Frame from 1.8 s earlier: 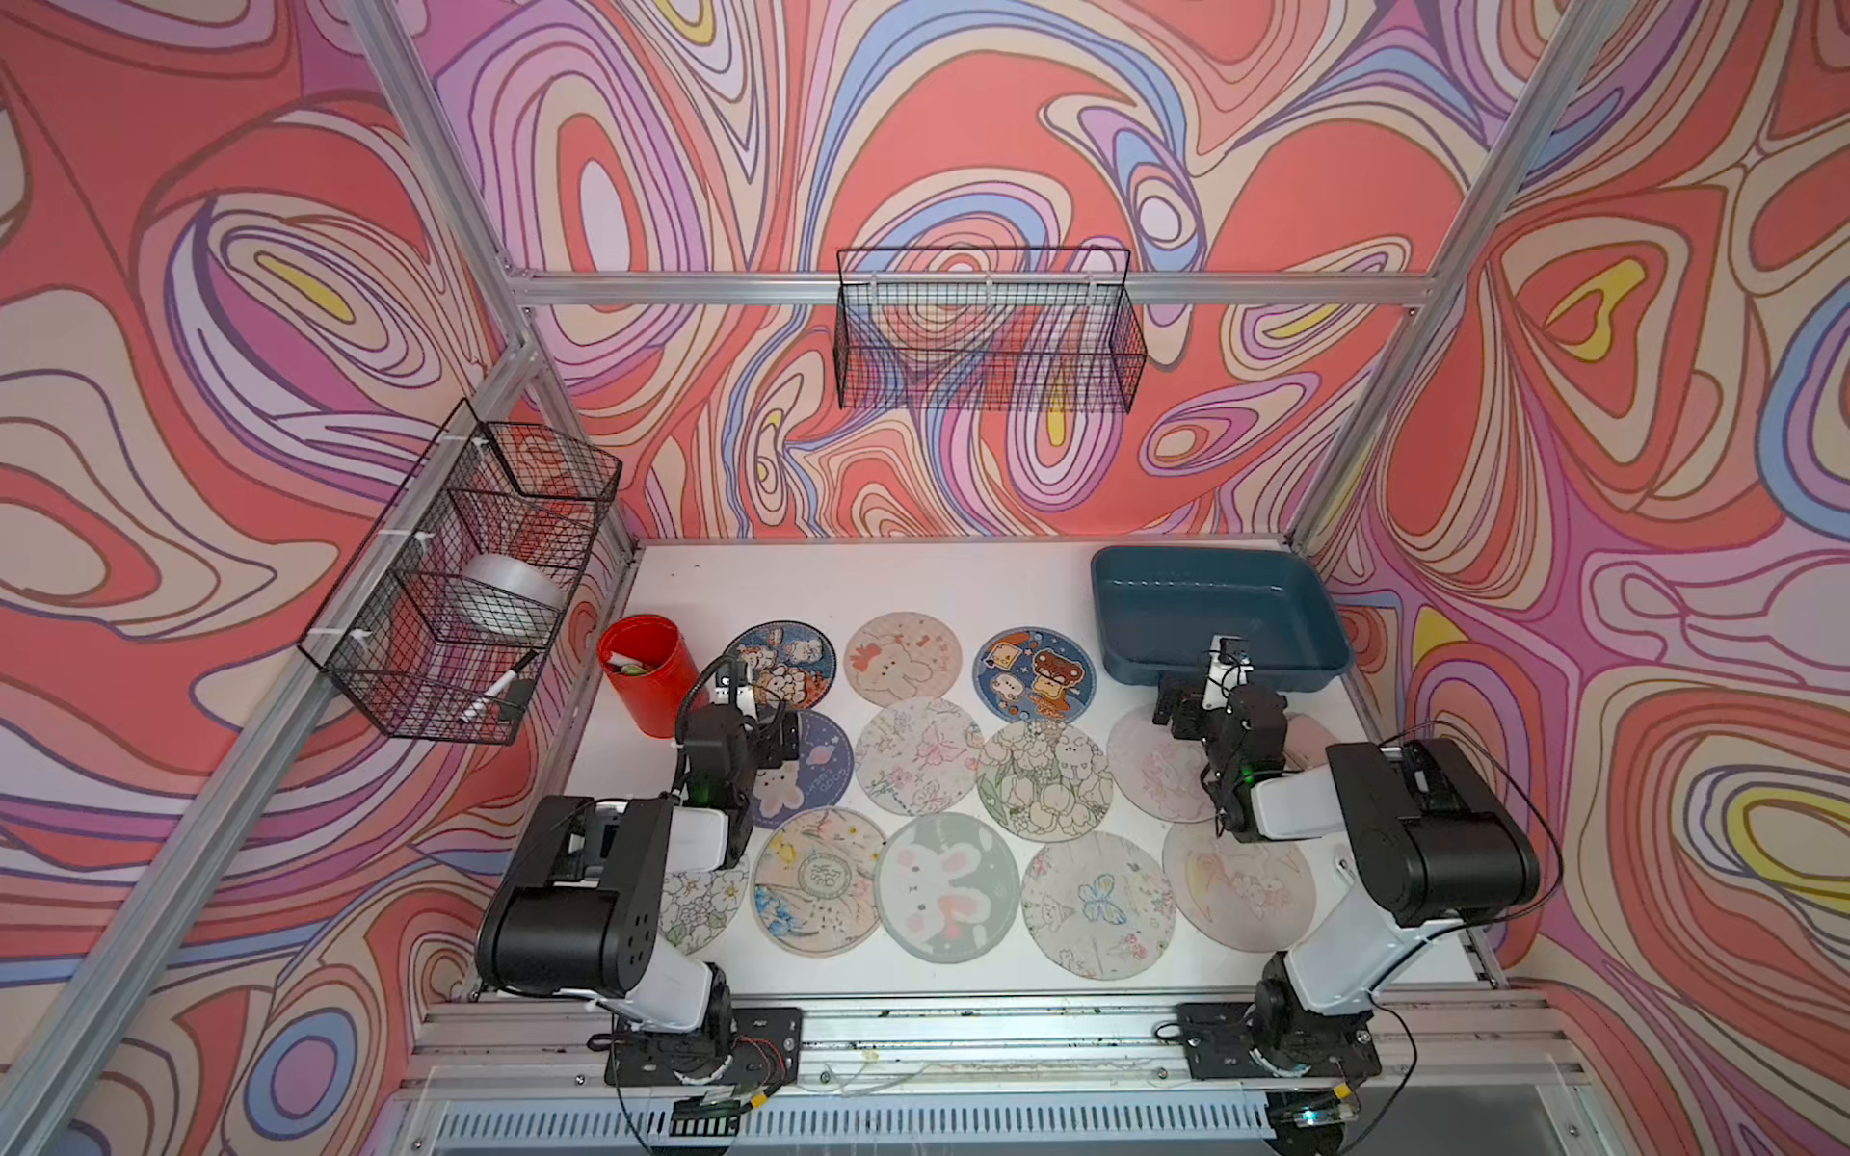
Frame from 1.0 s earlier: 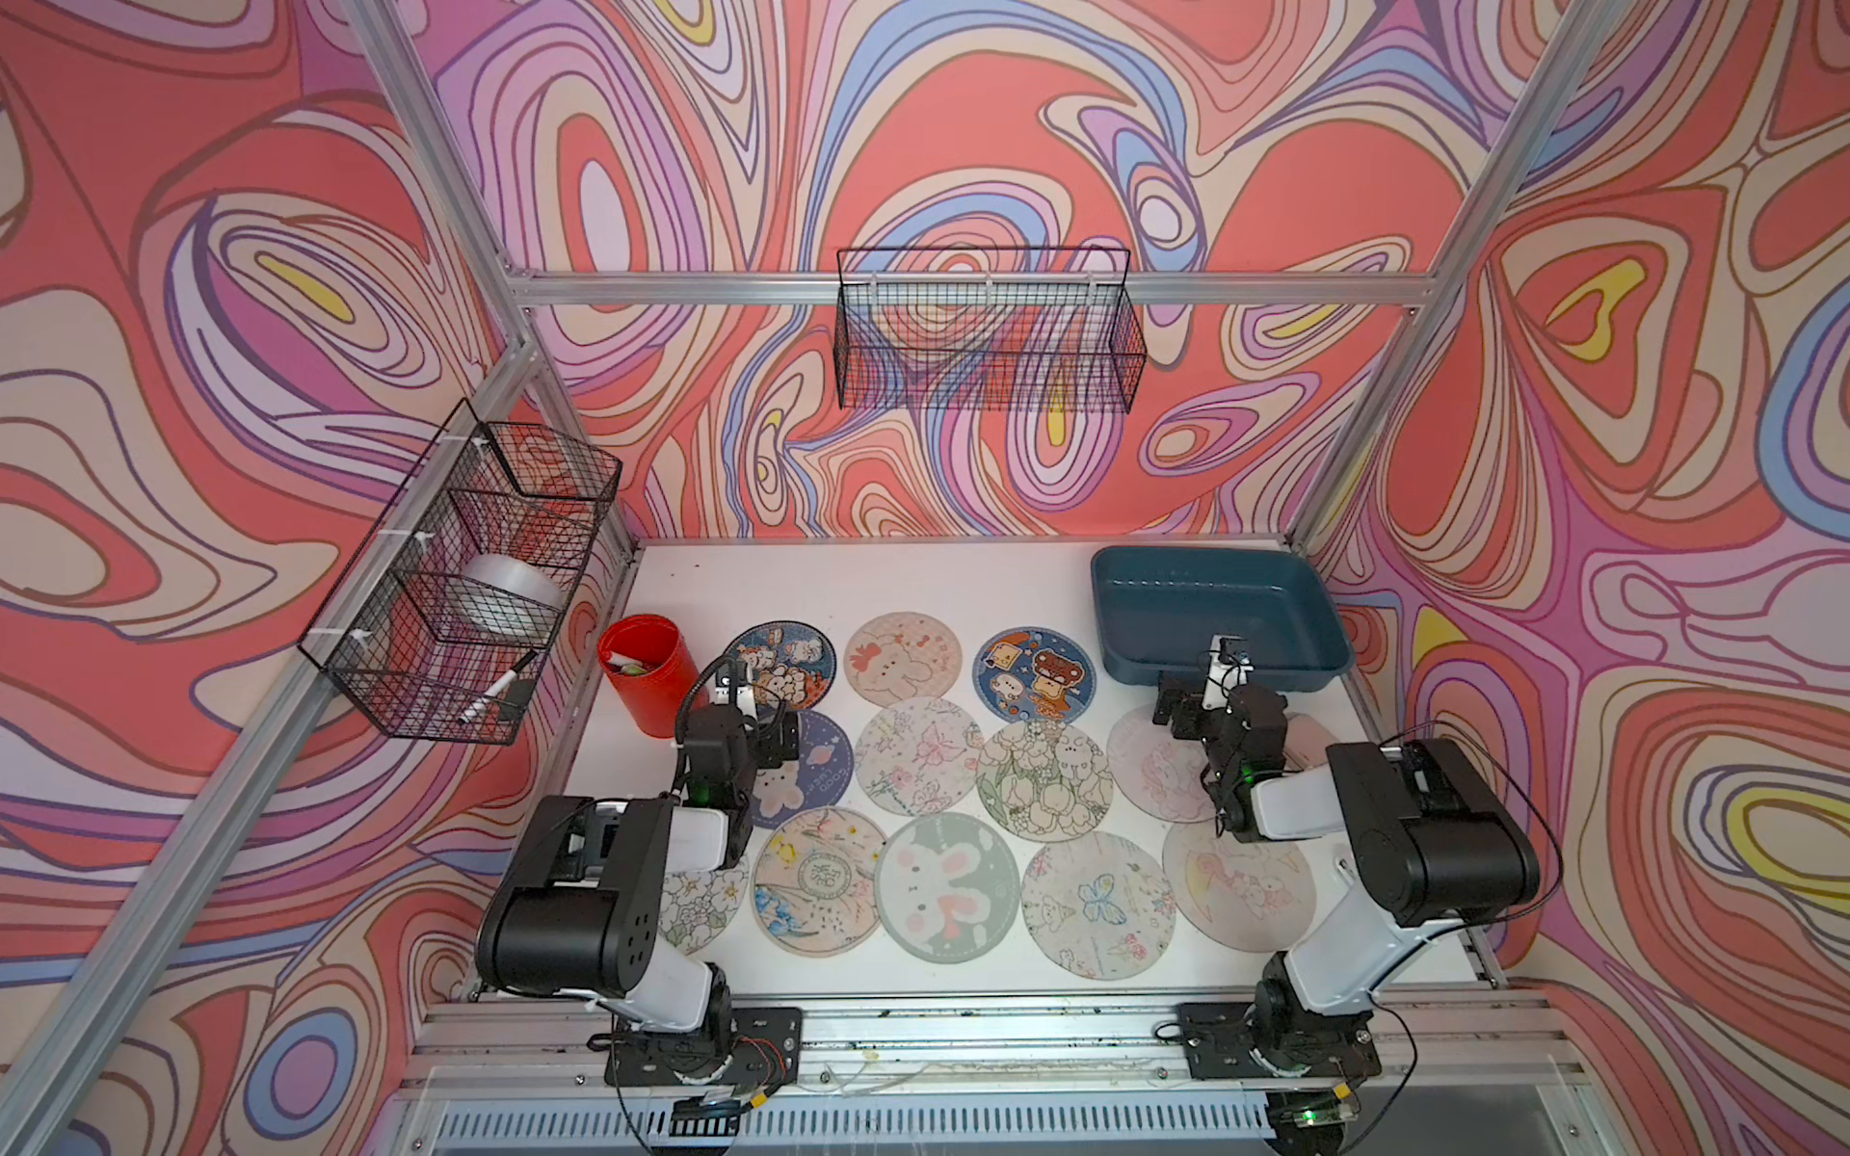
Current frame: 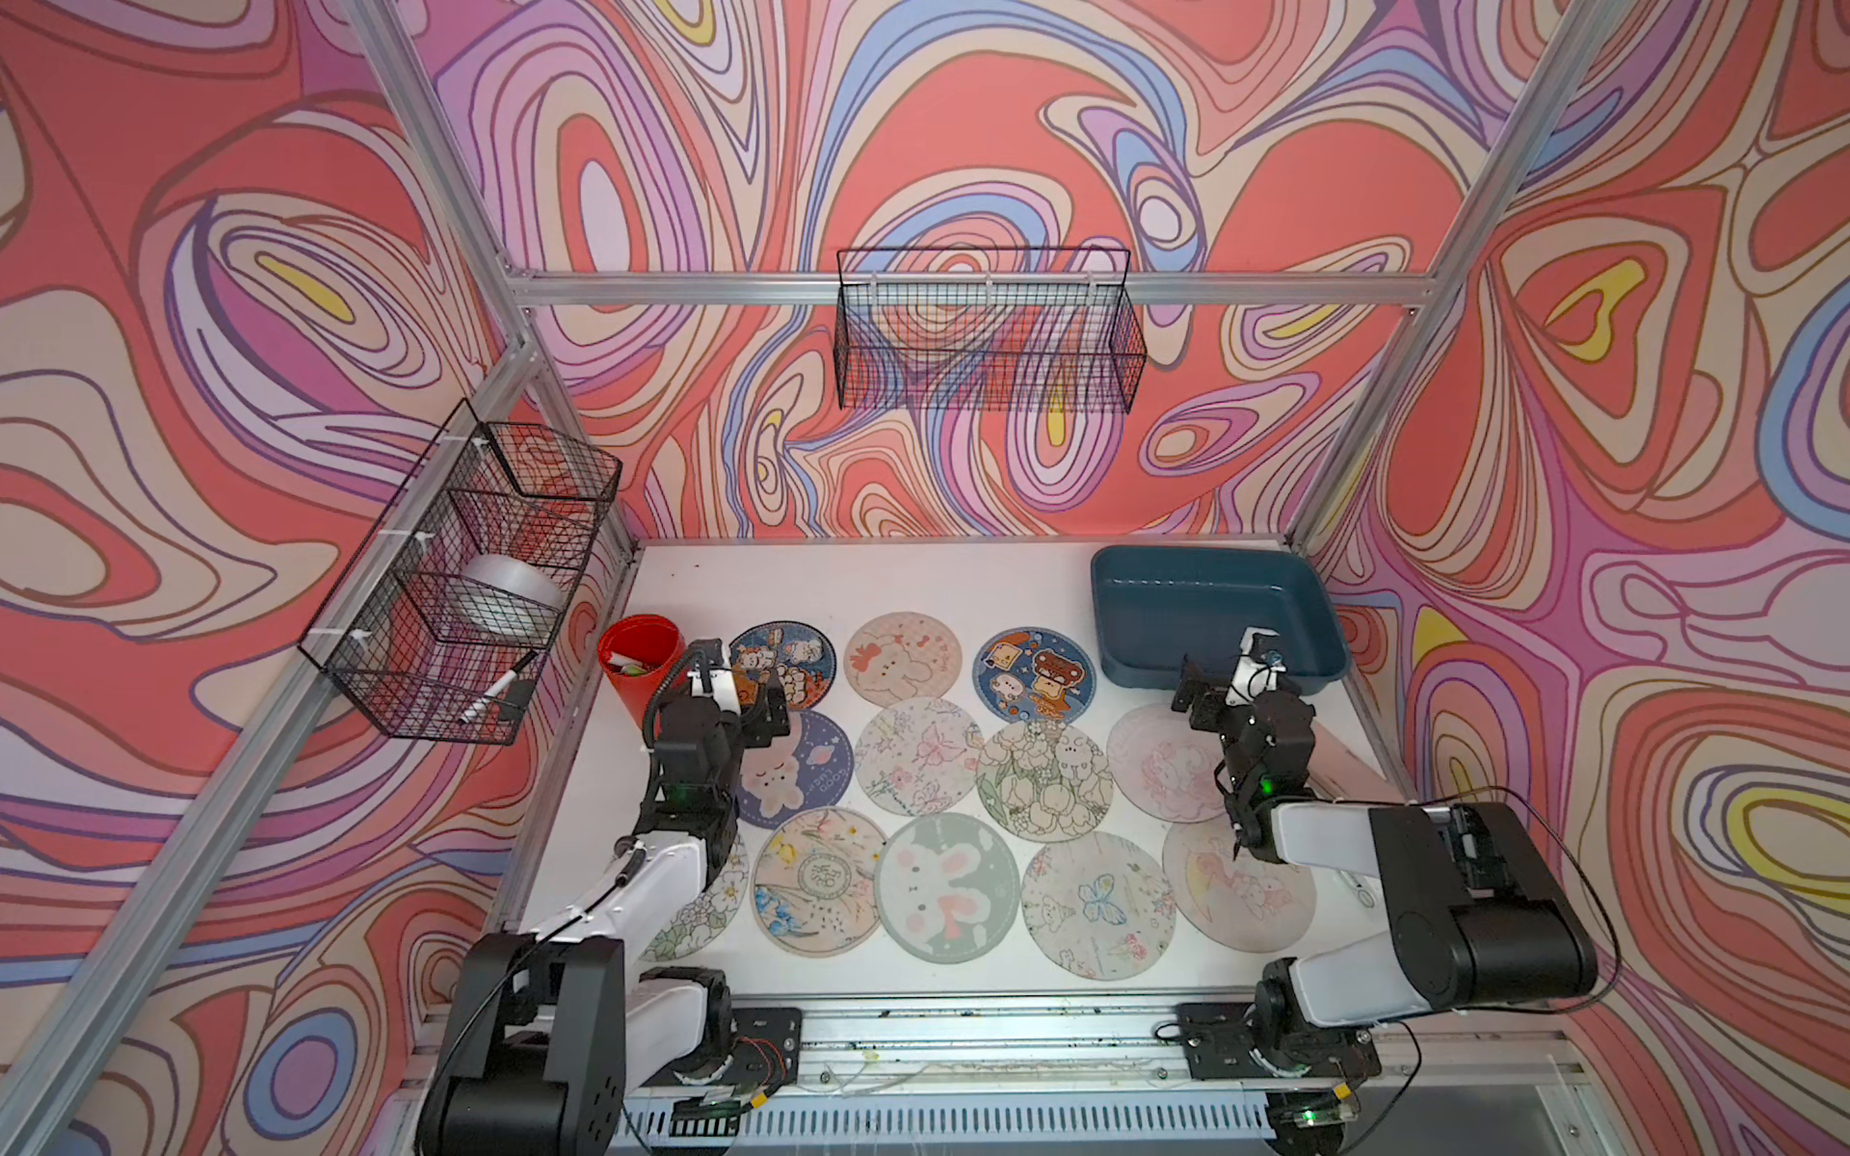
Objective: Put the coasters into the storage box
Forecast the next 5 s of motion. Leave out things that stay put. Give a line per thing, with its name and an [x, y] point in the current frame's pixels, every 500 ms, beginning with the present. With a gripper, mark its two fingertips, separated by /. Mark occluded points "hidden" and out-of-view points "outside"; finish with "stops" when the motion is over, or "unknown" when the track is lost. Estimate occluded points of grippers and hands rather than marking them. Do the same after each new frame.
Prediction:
green floral coaster: [1044, 780] [1044, 780] [1044, 780] [1044, 780] [1039, 777] [1035, 775] [1027, 762] [1022, 742] [1029, 698] [1044, 664] [1055, 639]
robot's left gripper: [701, 677]/[775, 672] [752, 708]/[814, 688] [886, 743]/[942, 727] [971, 758]/[1029, 747] [977, 778]/[1035, 765] [977, 783]/[1035, 769] [986, 783]/[1030, 773] [1019, 773]/[1021, 773] [1047, 724]/[1049, 724] [1064, 685]/[1065, 684] [1070, 664]/[1071, 663]
robot's right gripper: [1187, 657]/[1258, 667] [1192, 657]/[1257, 682] [1127, 719]/[1179, 746] [1077, 762]/[1121, 781] [1080, 782]/[1119, 801] [1069, 779]/[1091, 790] [1056, 765]/[1074, 775] [1048, 759]/[1076, 773] [1049, 728]/[1093, 743] [1051, 724]/[1096, 739] [1043, 695]/[1078, 709]

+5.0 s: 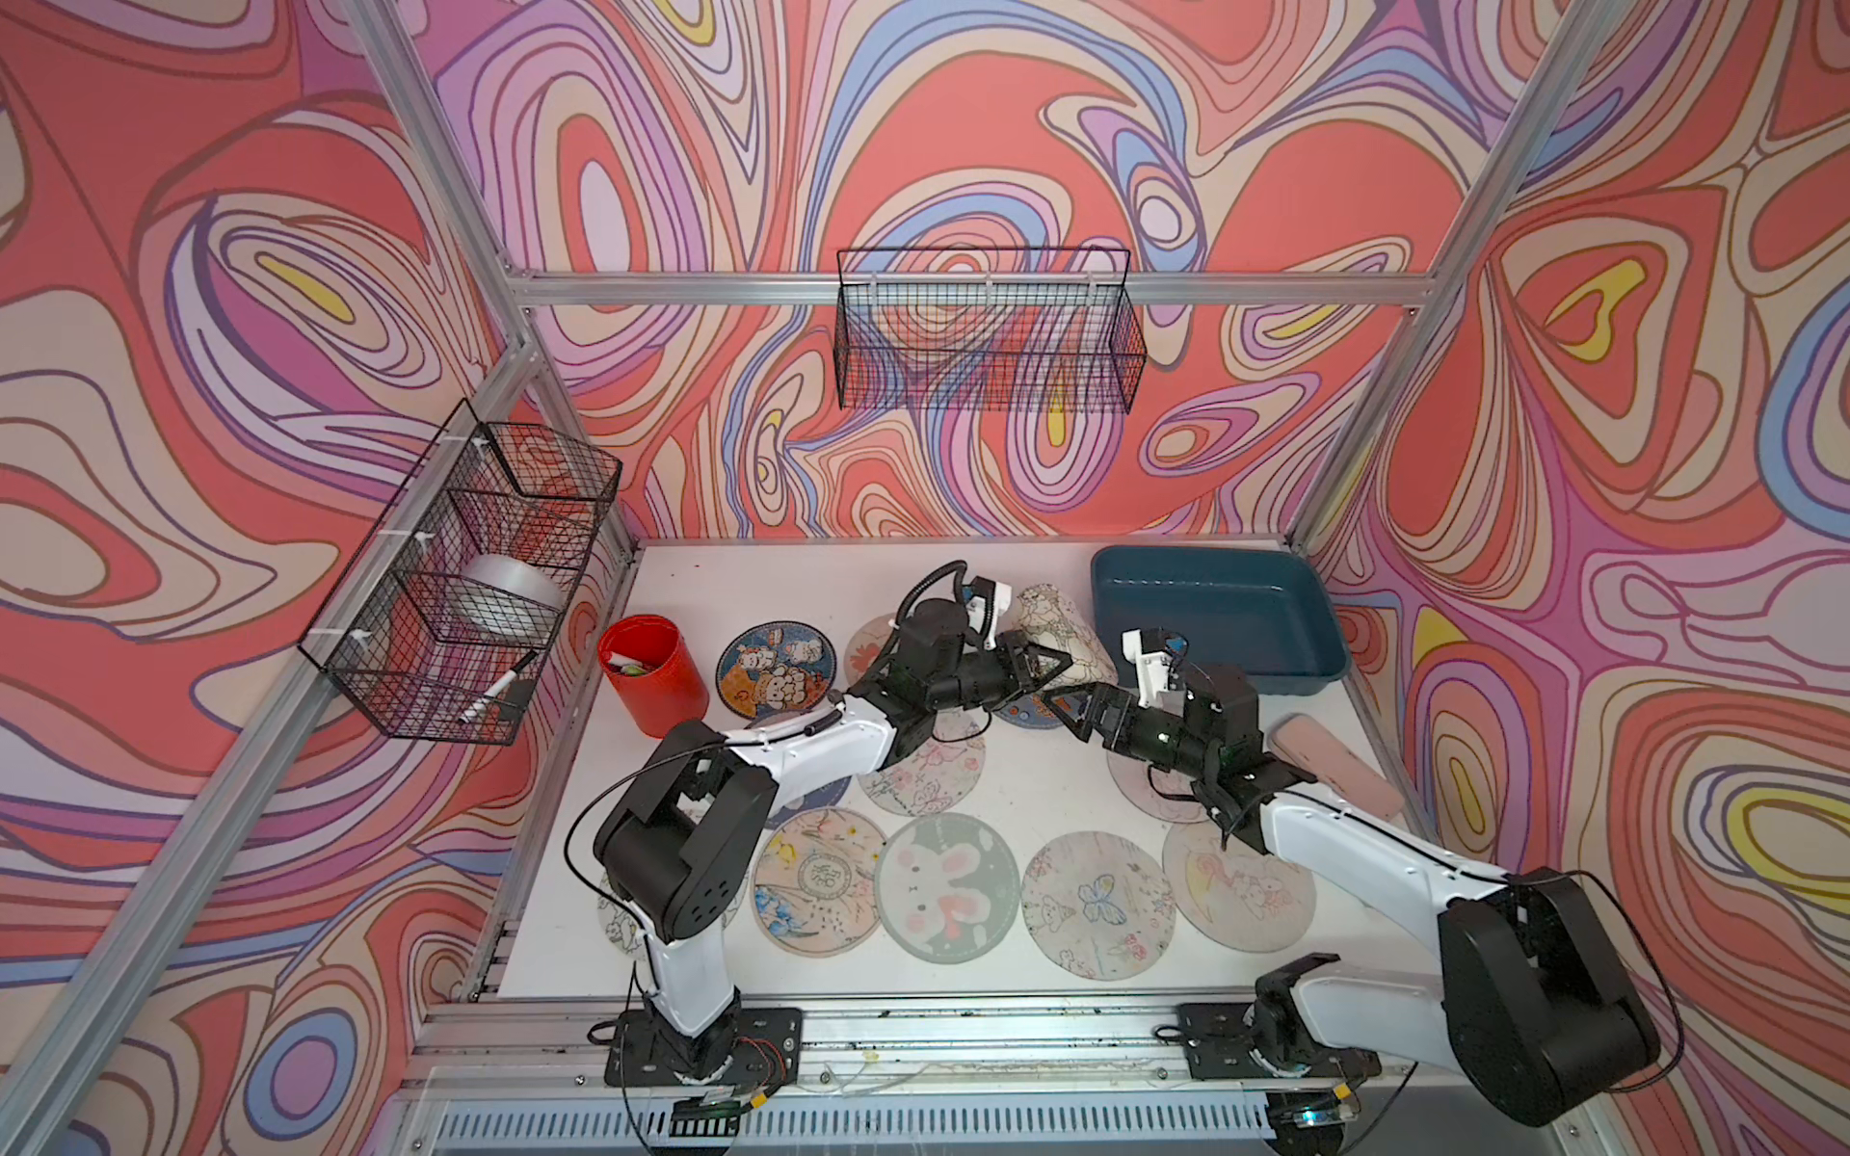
green floral coaster: [1055, 639] [1058, 644] [1067, 647] [1104, 623] [1130, 595] [1146, 590] [1153, 583] [1153, 601] stops
robot's left gripper: [1070, 664]/[1071, 663] [1061, 674]/[1062, 673] [1061, 682]/[1062, 681] [1038, 695]/[1063, 683] [962, 691]/[1025, 679] [924, 706]/[990, 699] [936, 710]/[999, 709] [936, 710]/[1000, 710] [933, 710]/[997, 711] [933, 715]/[997, 716] [968, 733]/[1029, 739]
robot's right gripper: [1043, 695]/[1078, 709] [1049, 673]/[1078, 682] [1069, 656]/[1081, 662] [1089, 640]/[1090, 641] [1142, 585]/[1144, 586] [1187, 581]/[1189, 582] [1138, 567]/[1140, 568] [1184, 610]/[1186, 611] [1169, 611]/[1201, 624] [1193, 570]/[1241, 592] [1193, 680]/[1244, 704]

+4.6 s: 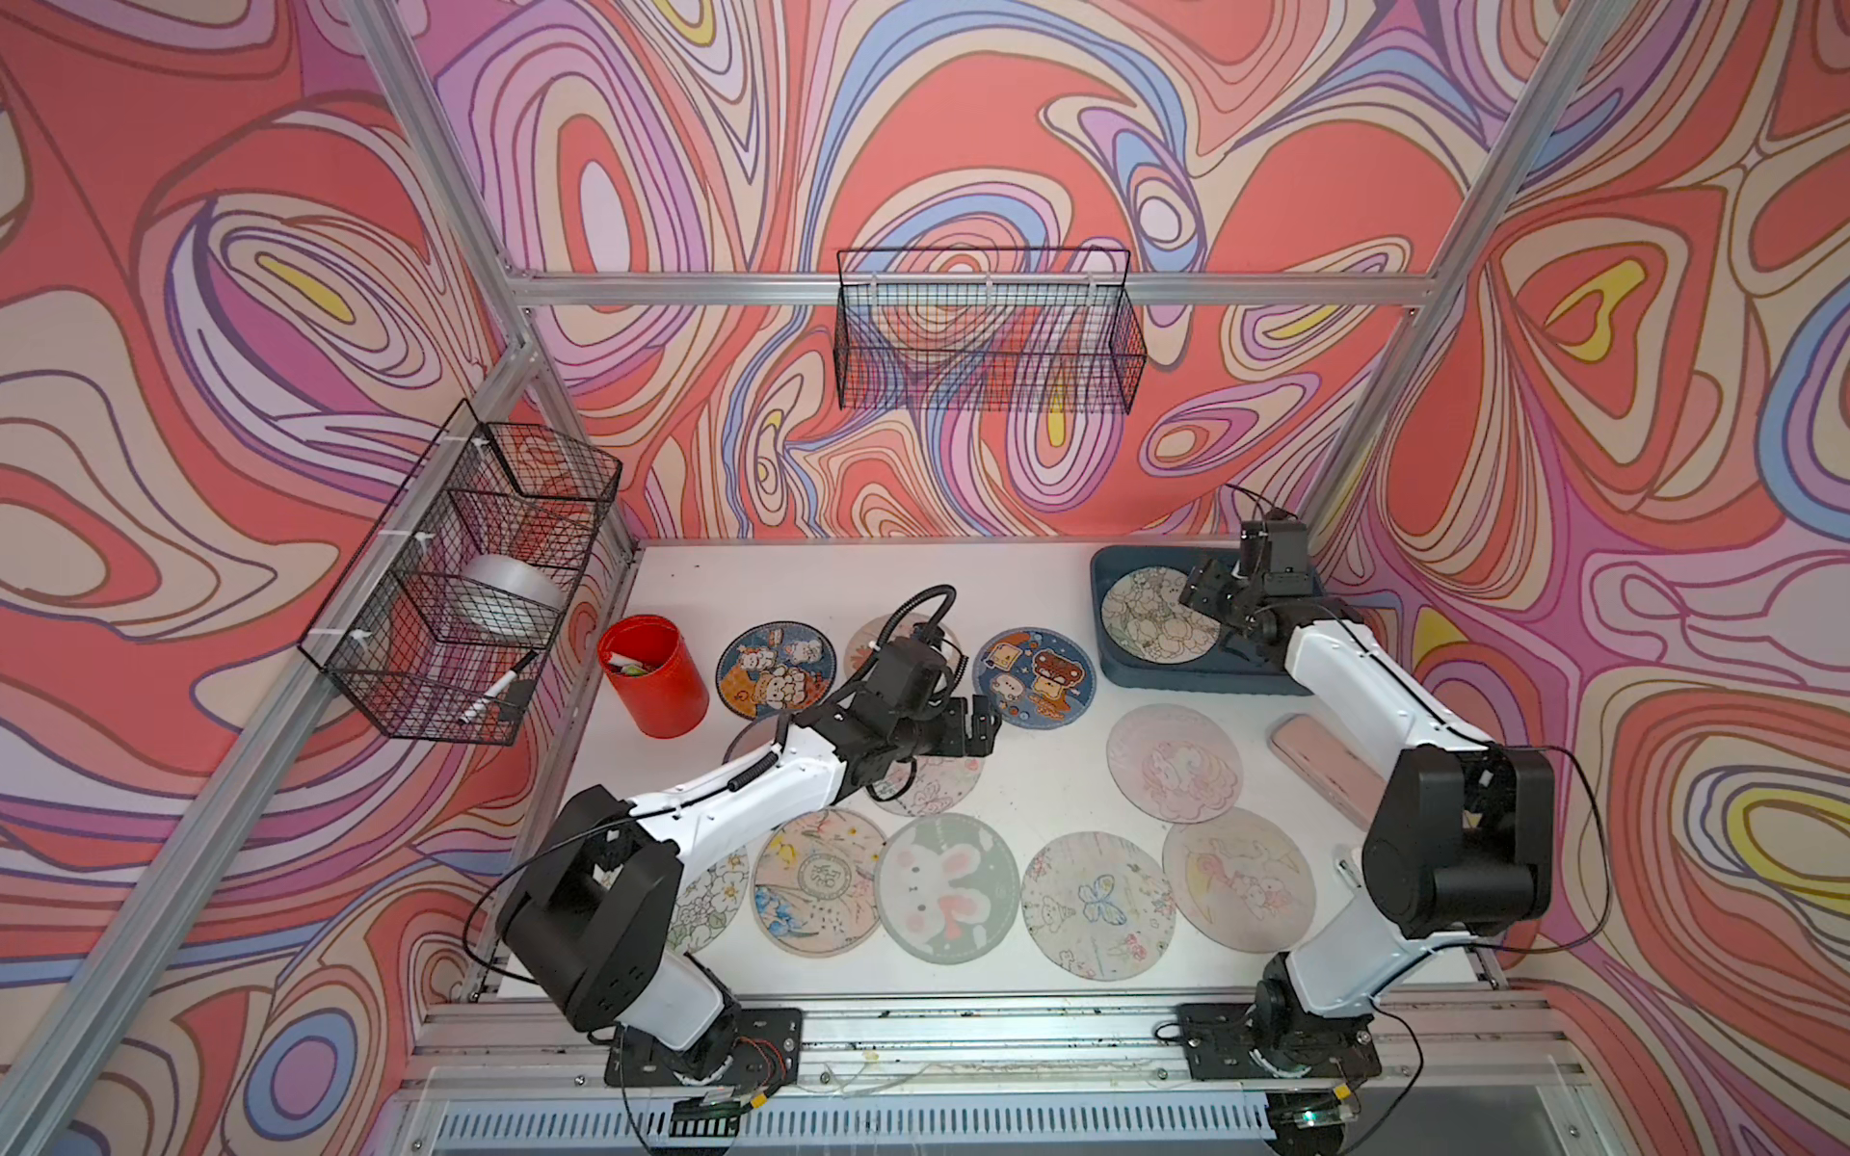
pale pink coaster: [1174, 763] [1174, 763] [1174, 763] [1174, 763] [1171, 762] [1168, 760] [1153, 751] [1149, 751] [1131, 735] [1146, 639] [1162, 578]
robot's left gripper: [937, 718]/[1000, 719] [984, 740]/[1044, 747] [1063, 765]/[1122, 784] [1084, 780]/[1141, 803] [1084, 781]/[1141, 805] [1083, 781]/[1140, 805] [1082, 783]/[1139, 807] [1082, 781]/[1139, 806] [1060, 767]/[1118, 796] [1027, 724]/[1092, 755] [1013, 723]/[1080, 752]
robot's right gripper: [1193, 579]/[1242, 601] [1194, 693]/[1246, 717] [1202, 745]/[1253, 777] [1193, 762]/[1242, 794] [1196, 764]/[1245, 796] [1187, 751]/[1230, 781] [1178, 746]/[1202, 766] [1176, 758]/[1178, 760] [1148, 719]/[1151, 720] [1149, 631]/[1151, 632] [1158, 579]/[1160, 580]

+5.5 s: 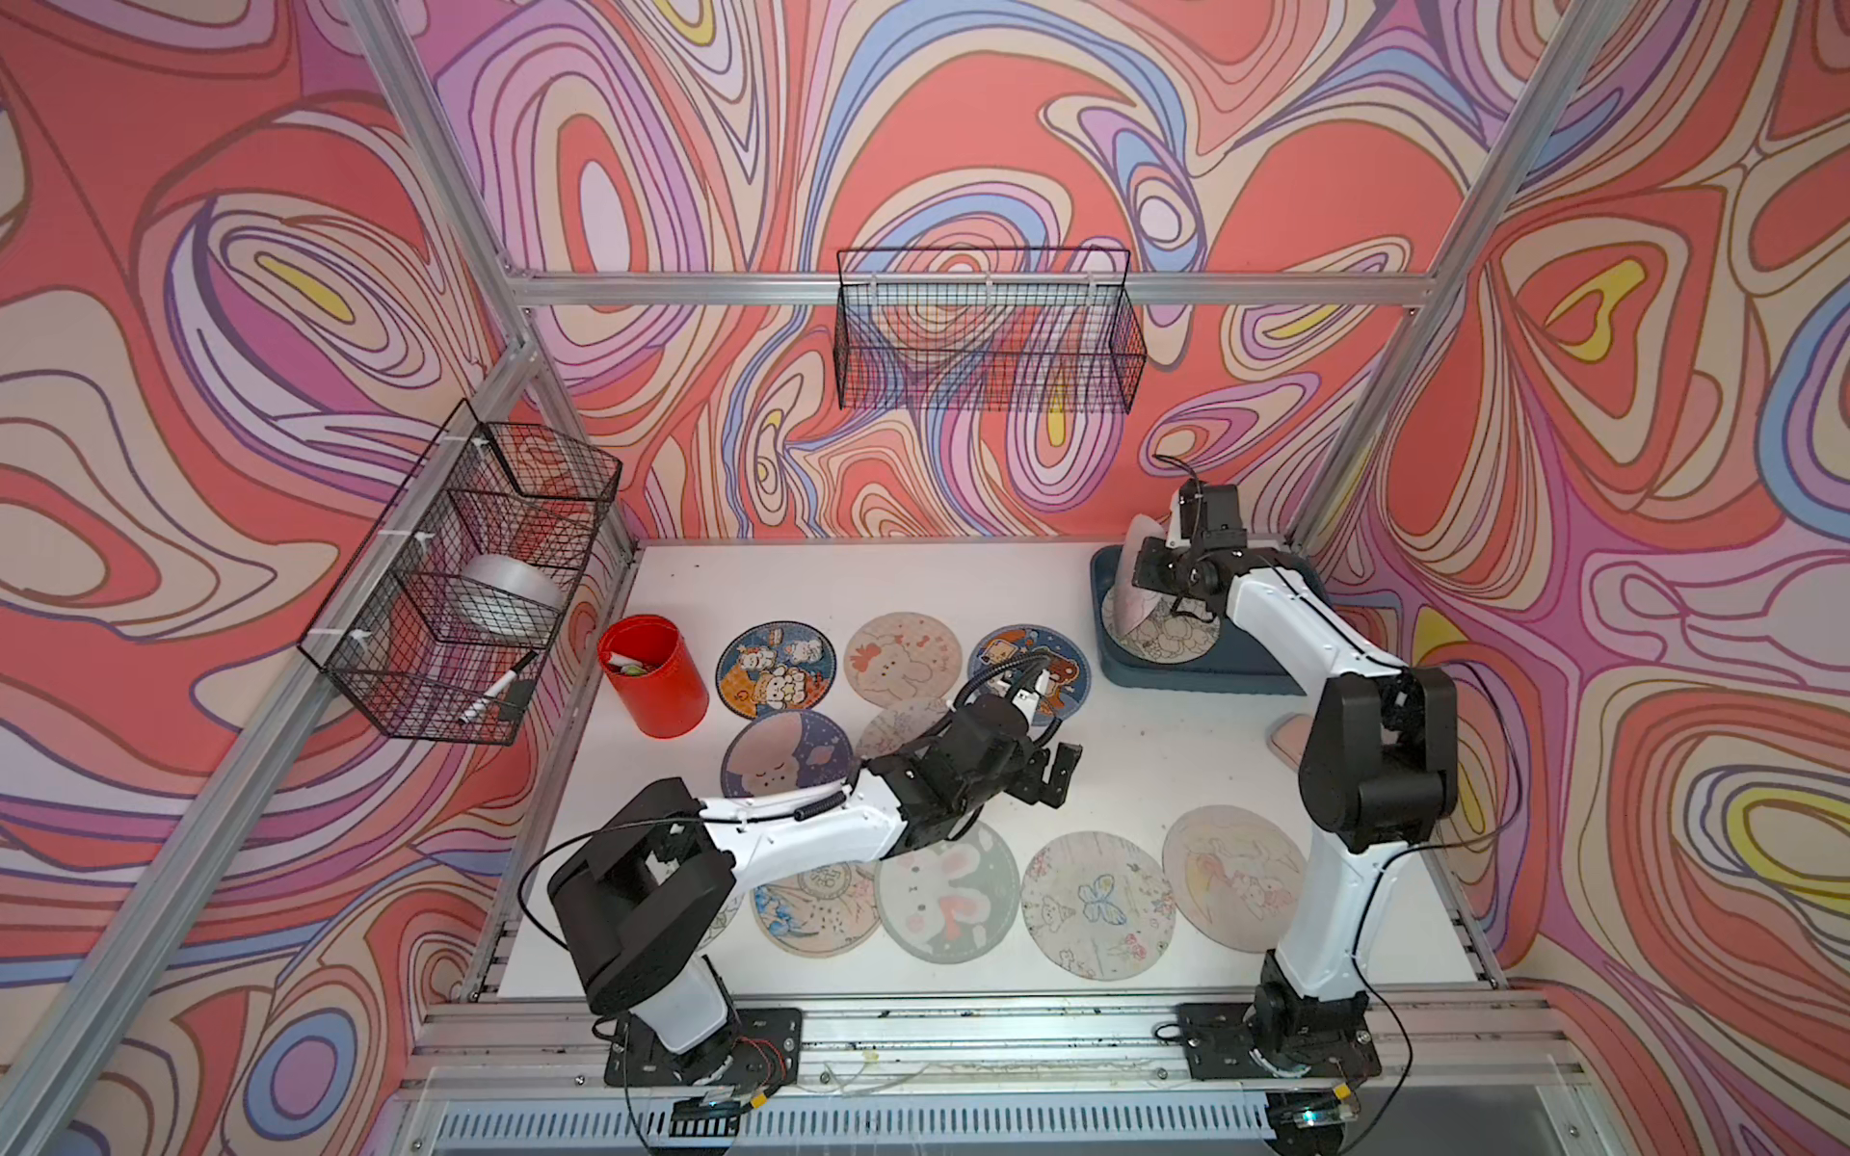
pale pink coaster: [1145, 578] [1152, 603] [1156, 618] stops
robot's left gripper: [1013, 722]/[1079, 752] [1011, 723]/[1078, 753] [1011, 724]/[1077, 754] [1001, 721]/[1069, 751] [976, 732]/[1045, 757] [915, 757]/[987, 766] [892, 767]/[960, 759] [881, 777]/[945, 761] [885, 775]/[947, 755] [874, 773]/[937, 755] [870, 780]/[934, 762]
robot's right gripper: [1150, 565]/[1153, 566] [1180, 615]/[1182, 615] [1181, 620]/[1199, 625] [1174, 613]/[1218, 627] [1154, 596]/[1199, 611] [1069, 645]/[1111, 653] [1003, 699]/[1042, 704] [981, 737]/[1017, 742] [969, 737]/[999, 741] [963, 733]/[992, 737] [954, 732]/[981, 736]

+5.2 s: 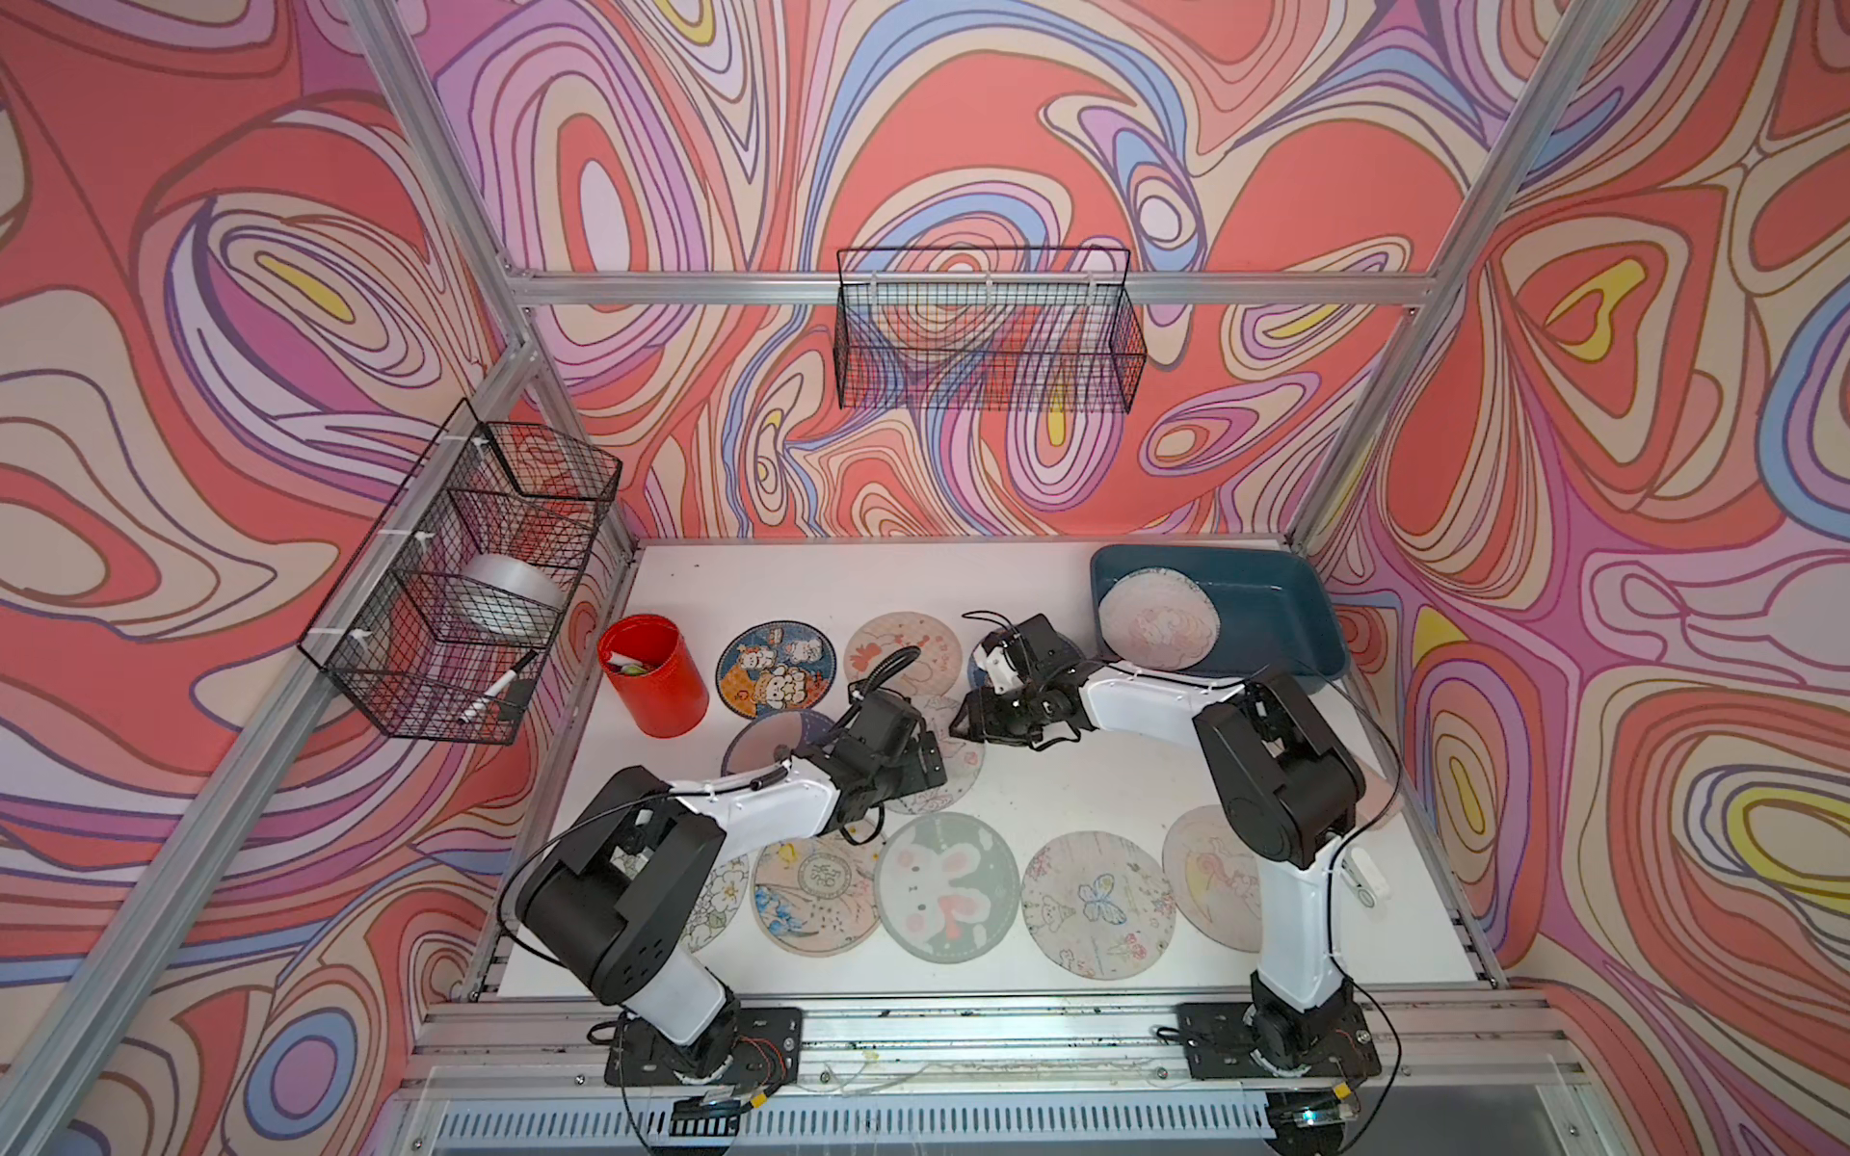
white and pink floral coaster: [919, 754] [916, 751] [931, 743] [1026, 653] [1134, 596] [1152, 599] [1156, 607] stops
robot's left gripper: [874, 776]/[937, 758] [879, 771]/[940, 753] [885, 769]/[946, 753] [893, 755]/[955, 749] [920, 744]/[979, 743] [918, 742]/[977, 741] [911, 743]/[972, 742] [909, 740]/[970, 739] [902, 742]/[964, 740] [883, 766]/[946, 761] [874, 812]/[942, 816]
robot's right gripper: [951, 733]/[977, 736] [944, 738]/[954, 740] [959, 731]/[961, 731] [1034, 649]/[1037, 649] [1146, 589]/[1149, 590] [1148, 596]/[1151, 596] [1171, 604]/[1174, 604] [1188, 636]/[1190, 637] [1176, 612]/[1218, 626] [1148, 610]/[1189, 624] [1027, 711]/[1065, 714]

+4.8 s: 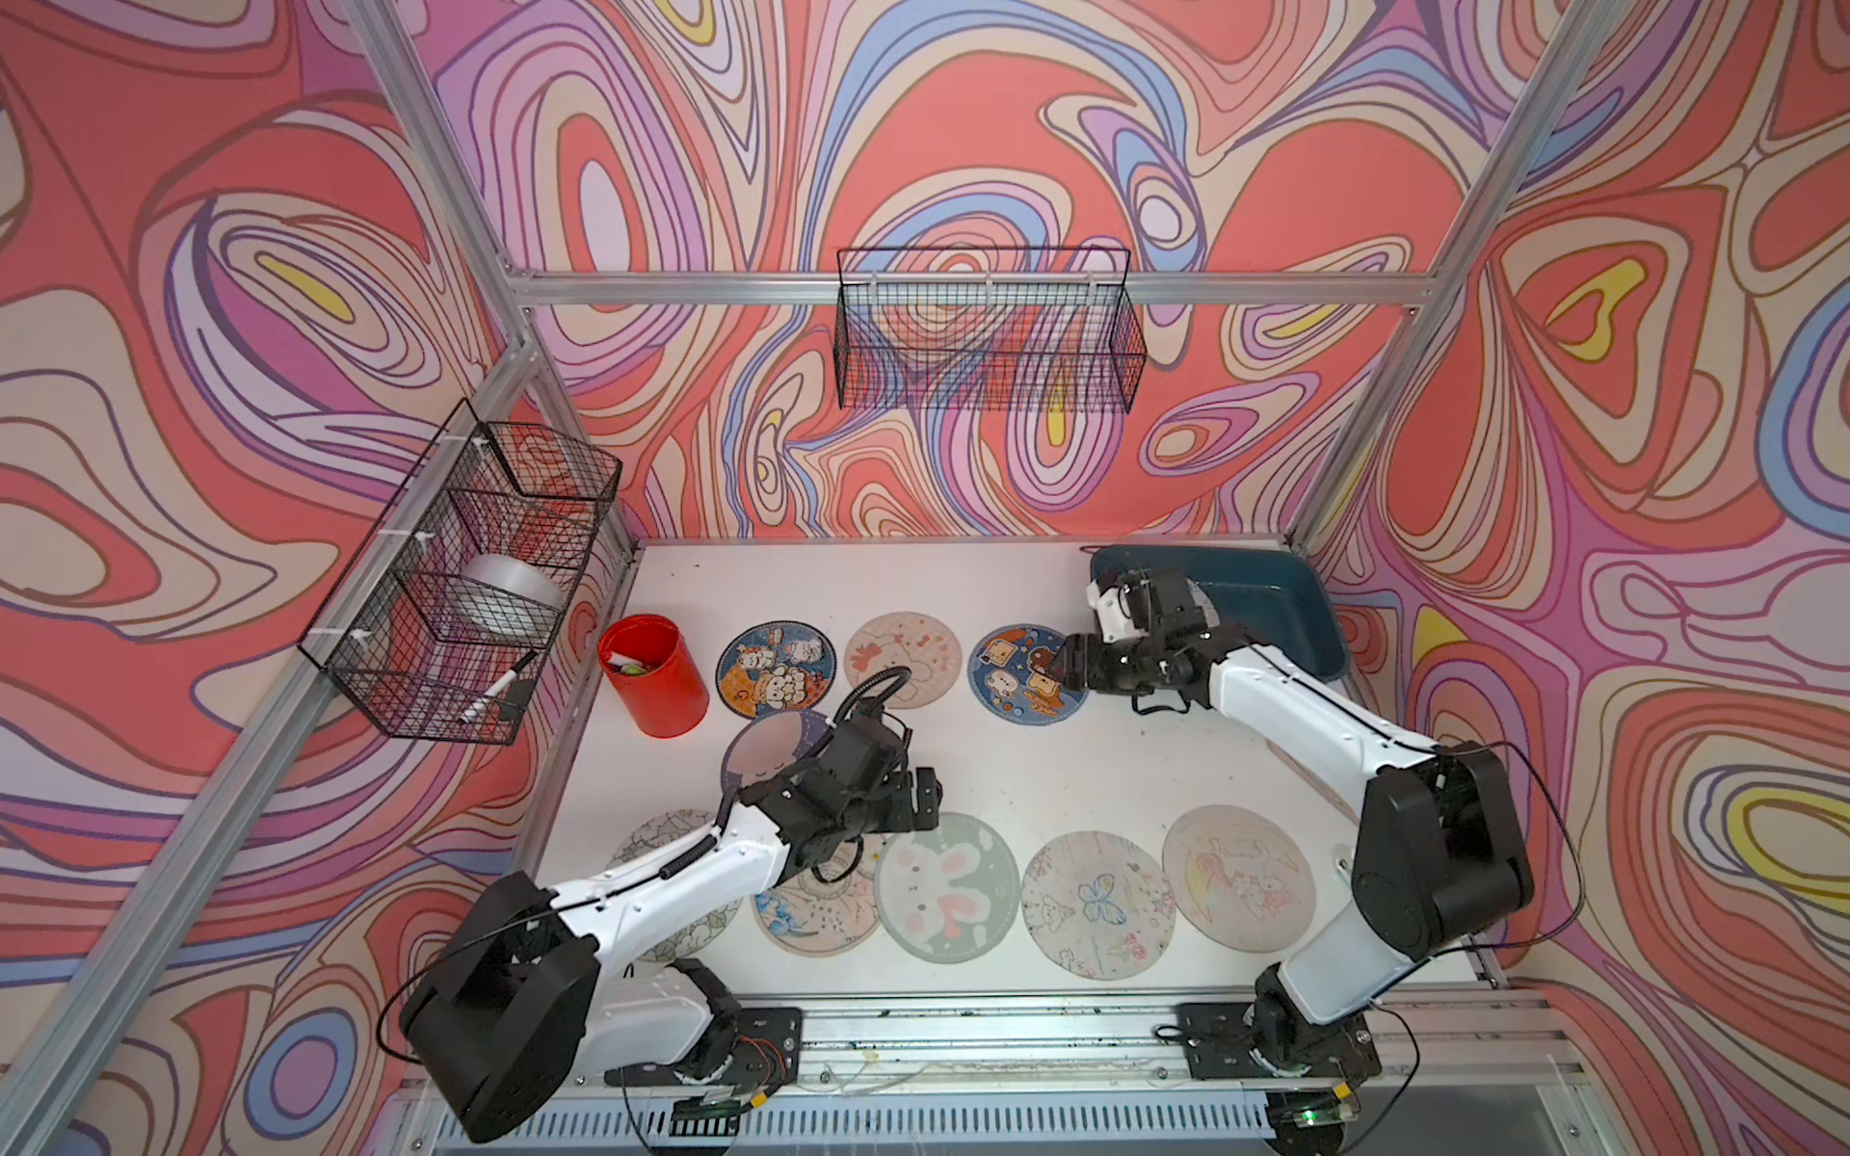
mint green bunny coaster: [948, 884] [948, 884] [948, 884] [948, 884] [948, 884] [945, 890] [960, 858] [1020, 711] [1096, 613] [1157, 602] [1159, 610]
robot's left gripper: [874, 794]/[939, 791] [862, 847]/[931, 855] [864, 867]/[934, 878] [851, 884]/[922, 895] [853, 879]/[925, 888] [855, 878]/[926, 887] [867, 861]/[939, 873] [941, 770]/[1016, 791] [970, 733]/[1039, 747] stops
robot's right gripper: [1051, 668]/[1091, 672] [1008, 754]/[1046, 755] [991, 825]/[1028, 822] [979, 844]/[1014, 839] [967, 848]/[1000, 842] [957, 844]/[968, 843] [971, 808]/[973, 807] [1024, 677]/[1027, 676] [1110, 582]/[1113, 582] [1153, 553]/[1156, 554] [1172, 576]/[1175, 577]

